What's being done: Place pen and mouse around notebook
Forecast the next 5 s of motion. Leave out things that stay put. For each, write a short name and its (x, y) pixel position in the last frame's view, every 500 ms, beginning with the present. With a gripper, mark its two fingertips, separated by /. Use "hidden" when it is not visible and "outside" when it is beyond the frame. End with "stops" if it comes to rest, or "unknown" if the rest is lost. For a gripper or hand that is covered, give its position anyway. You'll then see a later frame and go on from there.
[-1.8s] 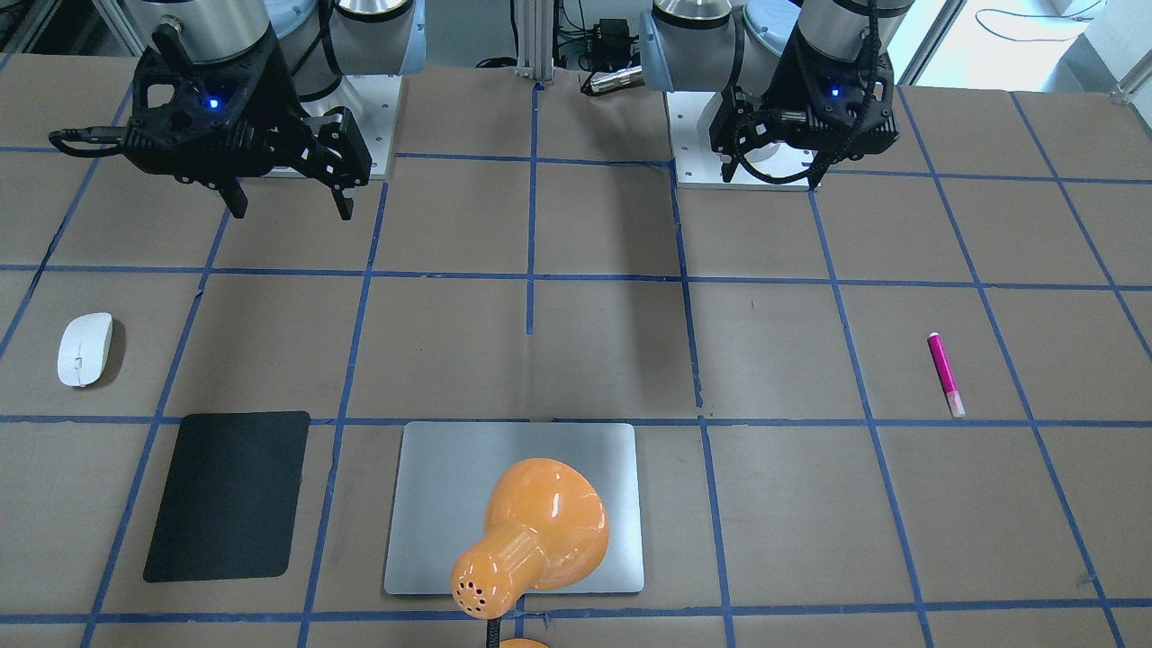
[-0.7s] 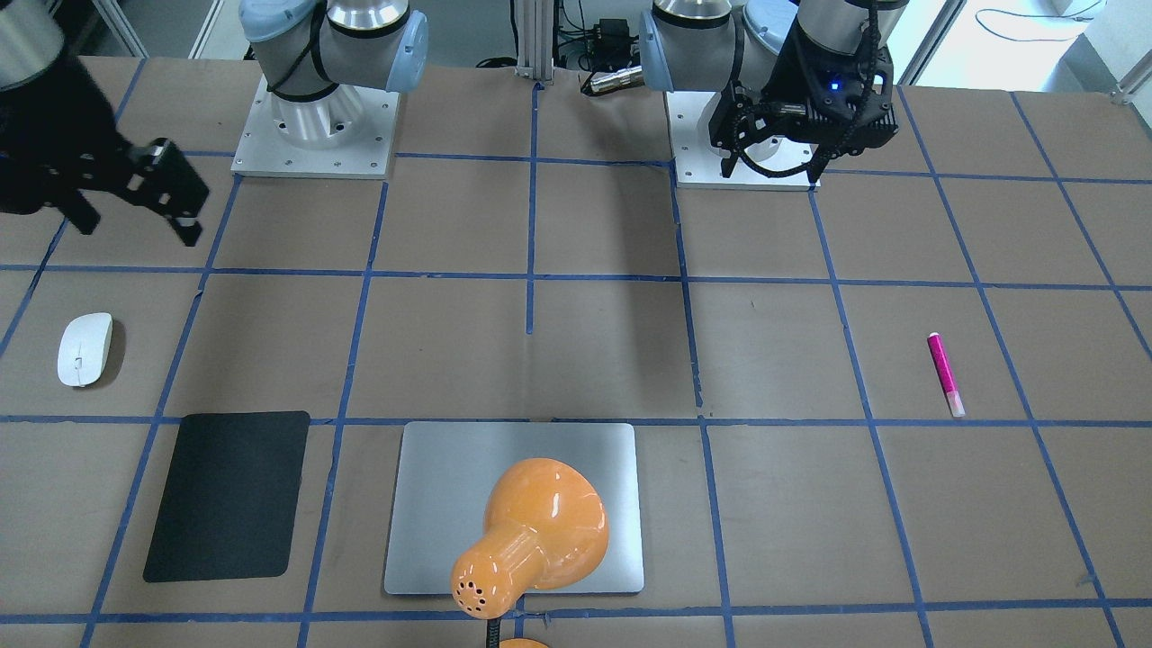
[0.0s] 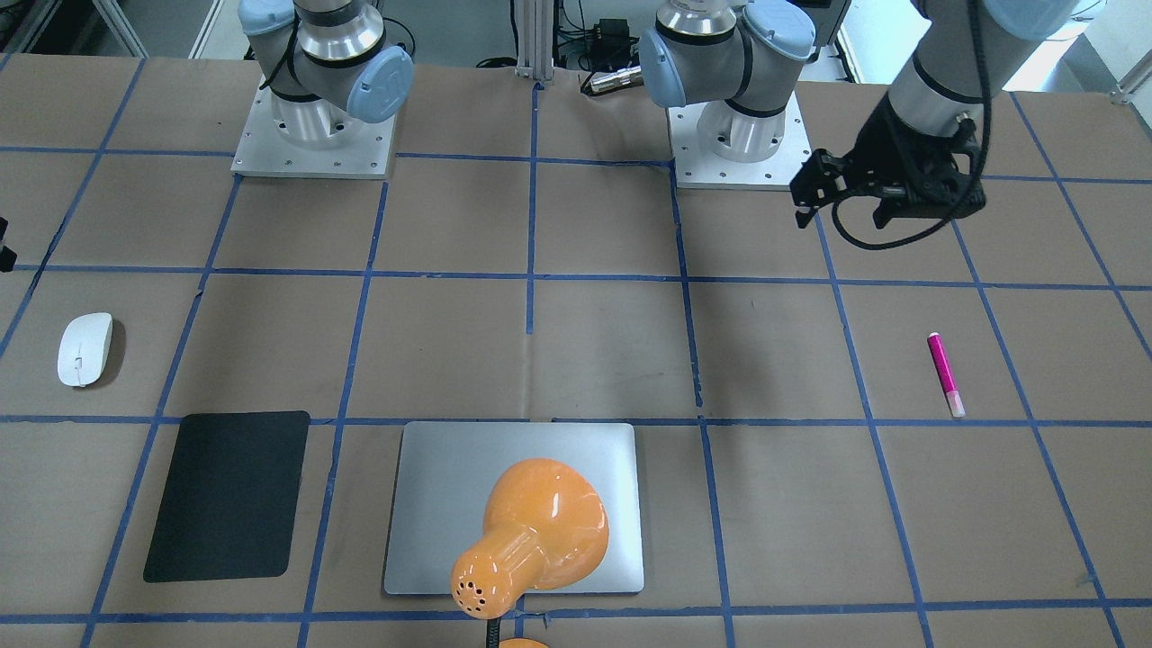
white computer mouse: (85, 349) (85, 349) (85, 349) (85, 349) (78, 352) (72, 354) (109, 389) (159, 434) (199, 469) (208, 478) (216, 488)
pink pen: (945, 374) (945, 374) (945, 374) (945, 374) (945, 374) (945, 374) (950, 374) (956, 374) (935, 375) (840, 379) (745, 382)
robot's left gripper: (871, 224)/(800, 223) (963, 281)/(899, 277) (985, 315)/(925, 313) (988, 346)/(929, 345) (983, 370)/(926, 370) (969, 378)/(921, 377) (955, 383)/(936, 383) (965, 378)/(954, 378) (951, 391)/(942, 395) (881, 403)/(873, 408) (781, 401)/(775, 409)
robot's right gripper: (11, 265)/outside (47, 319)/outside (105, 351)/(35, 367) (115, 358)/(48, 373) (118, 358)/(61, 370) (106, 363)/(64, 371) (74, 389)/(28, 392) (146, 450)/(100, 450) (231, 491)/(186, 493) (239, 501)/(192, 504) (245, 497)/(174, 501)

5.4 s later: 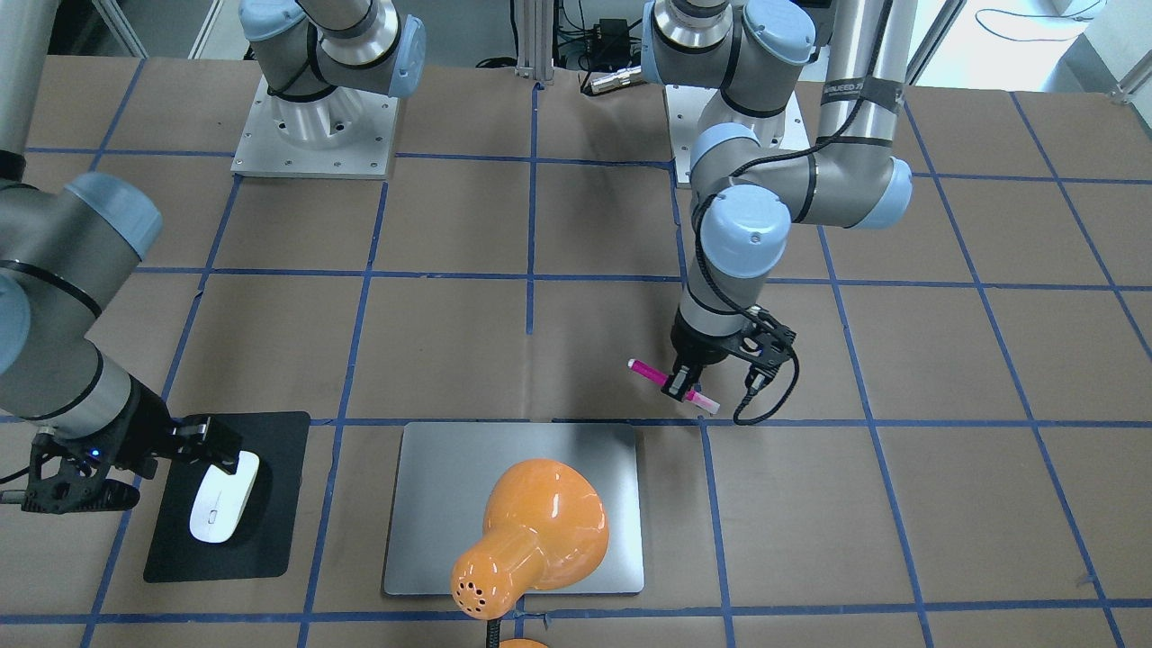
pink pen: (673, 385) (623, 374) (573, 363) (541, 364) (530, 371) stops
robot's left gripper: (687, 388)/(682, 397) (600, 362)/(596, 371) (566, 357)/(563, 366) (553, 365)/(550, 375) (538, 368)/(536, 378) (539, 355)/(529, 384) (591, 356)/(553, 399) (690, 362)/(633, 388) (791, 314)/(720, 328) (816, 268)/(738, 274) (839, 239)/(759, 237)
robot's right gripper: (235, 468)/(160, 472) (278, 367)/(196, 363) (312, 270)/(221, 254) (320, 244)/(224, 228) (322, 244)/(224, 236) (324, 248)/(225, 244) (327, 241)/(230, 237) stops

